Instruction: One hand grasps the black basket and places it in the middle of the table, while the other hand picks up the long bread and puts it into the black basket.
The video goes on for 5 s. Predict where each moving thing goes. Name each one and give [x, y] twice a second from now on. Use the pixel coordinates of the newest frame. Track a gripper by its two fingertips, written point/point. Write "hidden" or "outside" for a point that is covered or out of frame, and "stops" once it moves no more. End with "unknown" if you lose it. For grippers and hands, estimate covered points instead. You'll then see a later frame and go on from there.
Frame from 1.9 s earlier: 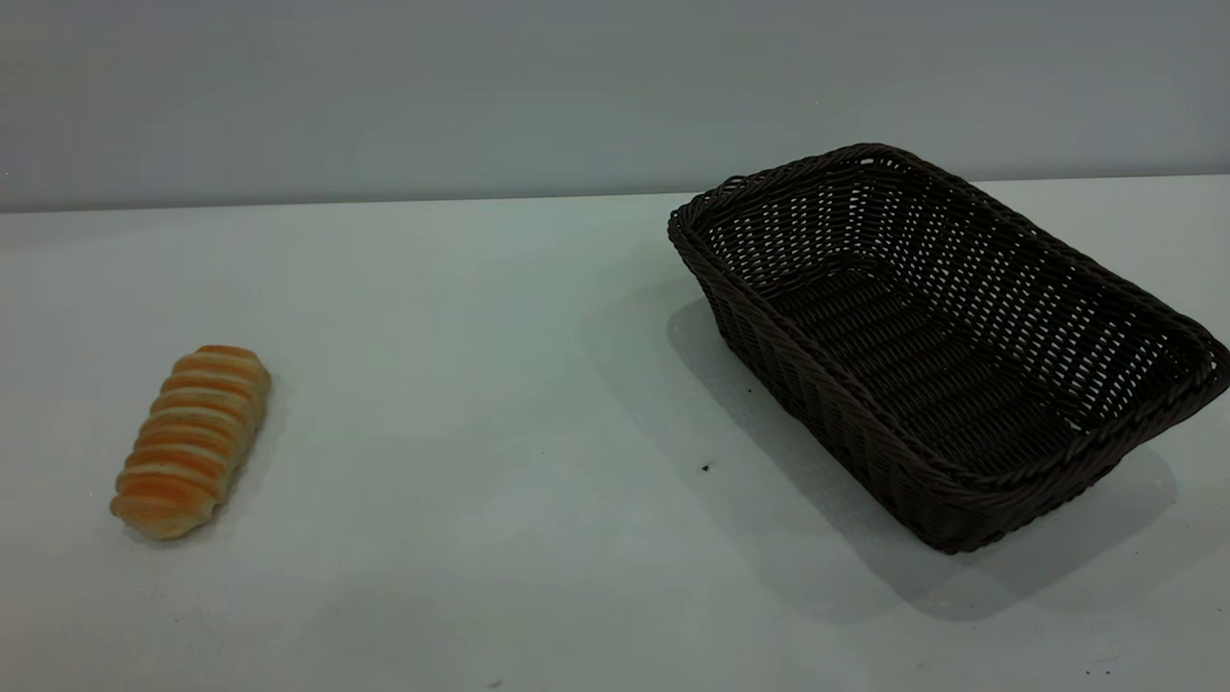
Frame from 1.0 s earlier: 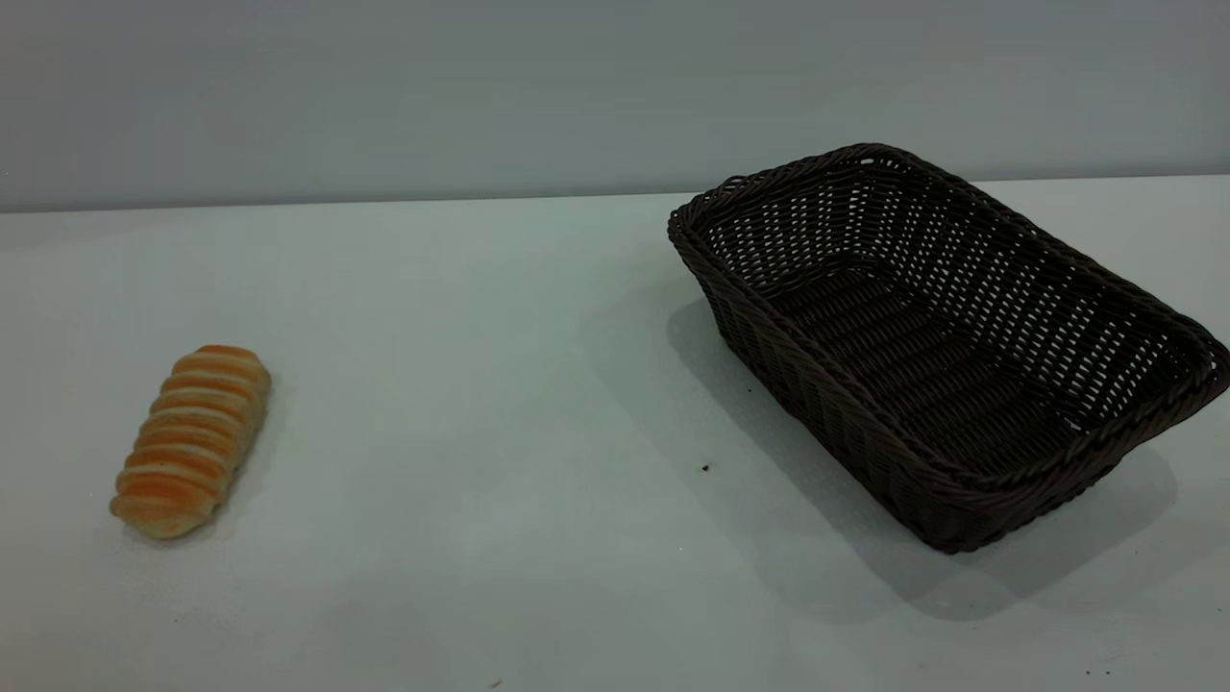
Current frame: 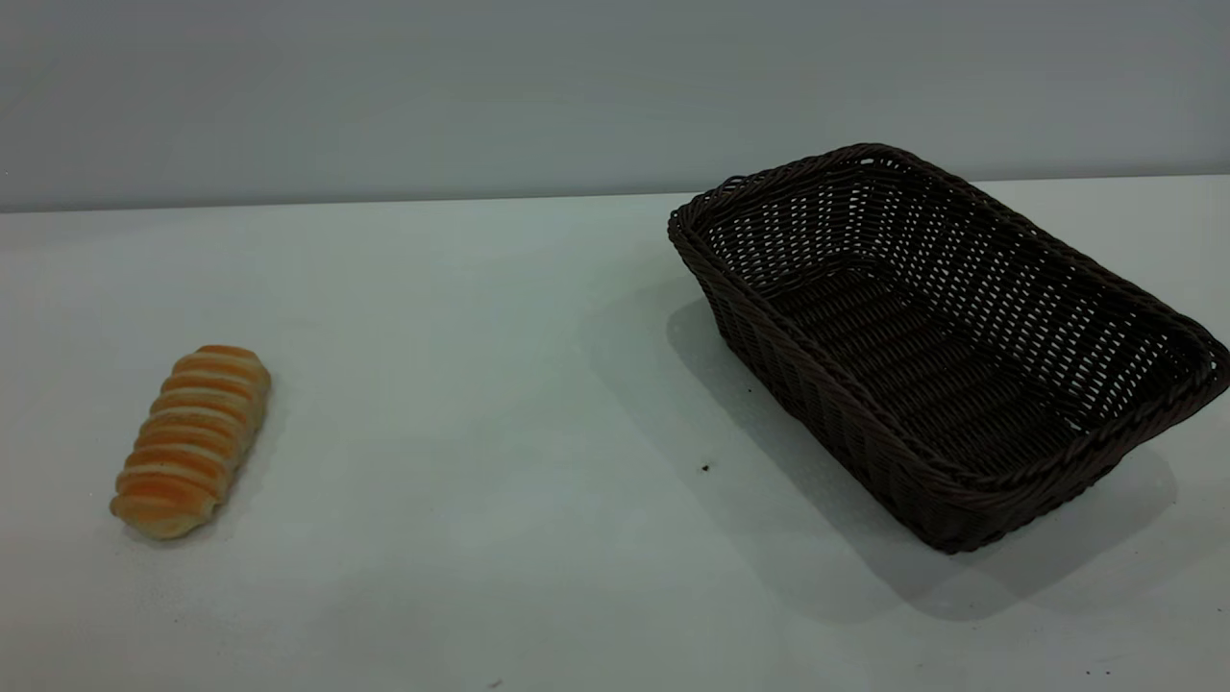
black wicker basket: [942, 346] [942, 346] [942, 346] [942, 346] [942, 346] [931, 343] [919, 338] [903, 336] [796, 369] [689, 403] [609, 428]
robot's right gripper: outside outside outside outside [1154, 348]/outside [1103, 395]/[1189, 450] [1050, 424]/[1122, 475] [1036, 428]/[1088, 462] [918, 343]/[954, 363] [820, 399]/[855, 410] [817, 424]/[848, 432]

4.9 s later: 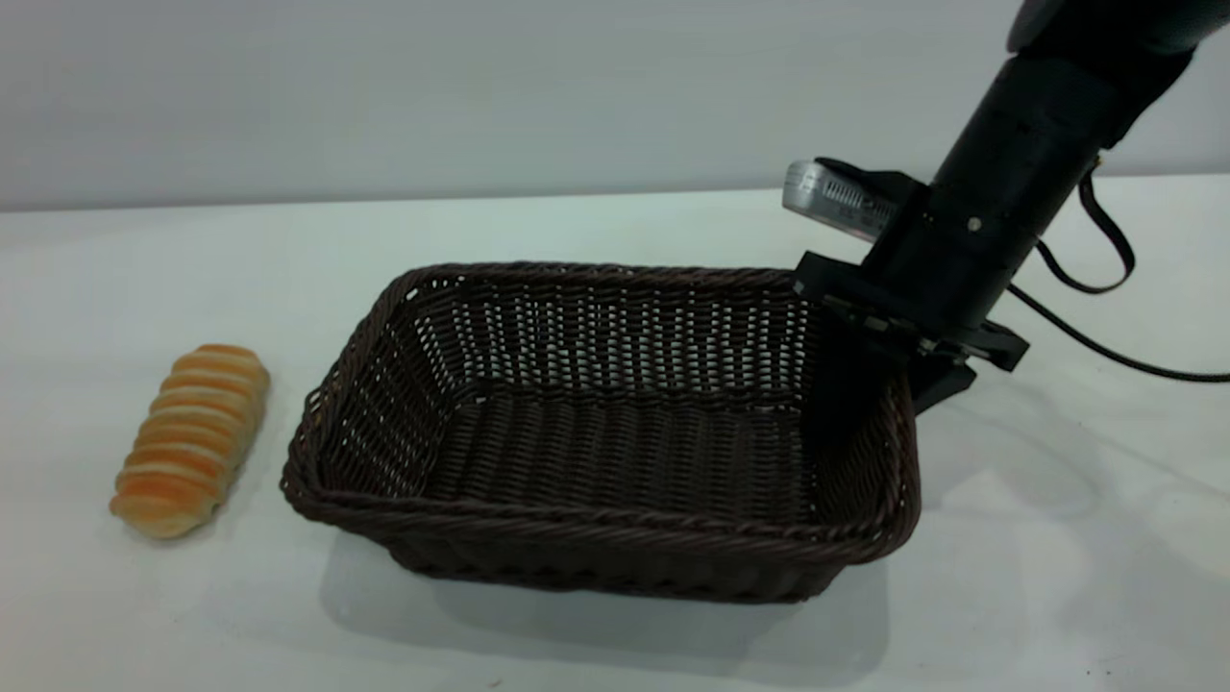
long ridged bread: [192, 440] [192, 440] [192, 440] [192, 440] [192, 440] [192, 440] [192, 440] [192, 440] [180, 447] [174, 449] [389, 293]
robot's left gripper: outside outside outside outside outside outside outside [95, 358]/[175, 375] [164, 486]/[223, 508] [141, 444]/[160, 449] [270, 198]/[288, 202]
robot's right gripper: [814, 432]/[846, 441] [823, 416]/[864, 425] [823, 392]/[886, 401] [904, 272]/[970, 262] [1007, 52]/[1086, 28] outside outside outside outside stops

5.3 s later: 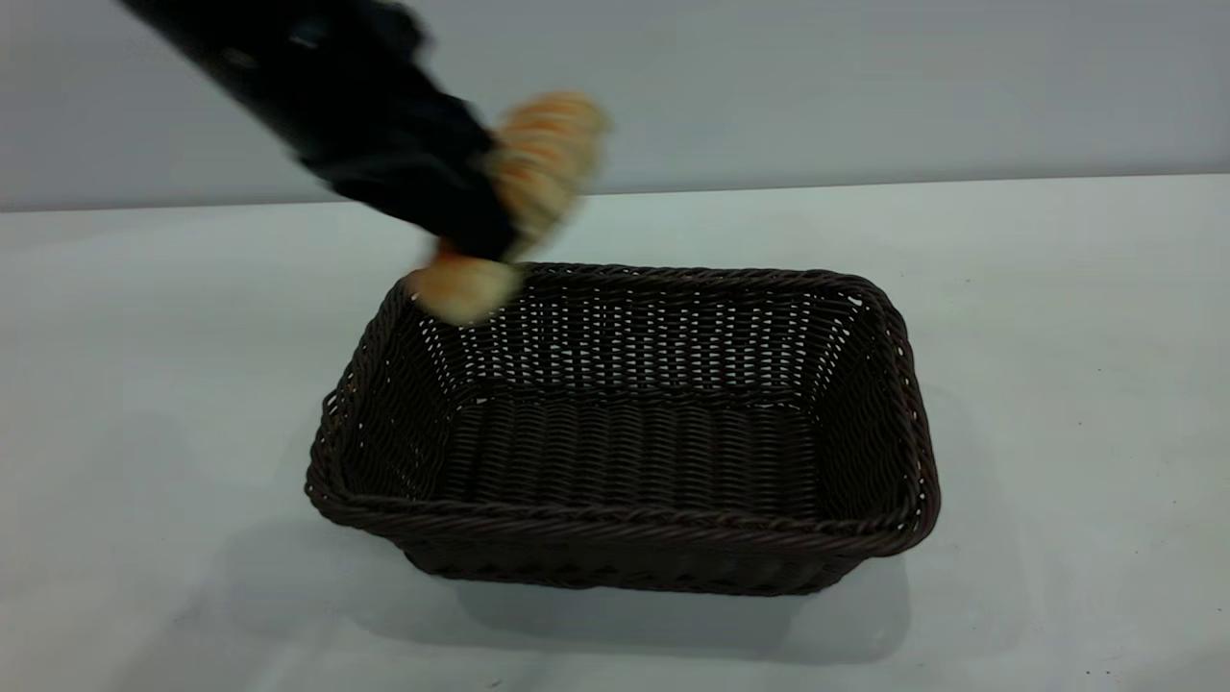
long ridged bread: [509, 206] [565, 367] [591, 440] stops
robot's left gripper: [504, 248]/[519, 254] [570, 342]/[600, 361] [493, 171]/[563, 191] outside outside outside outside outside outside outside outside

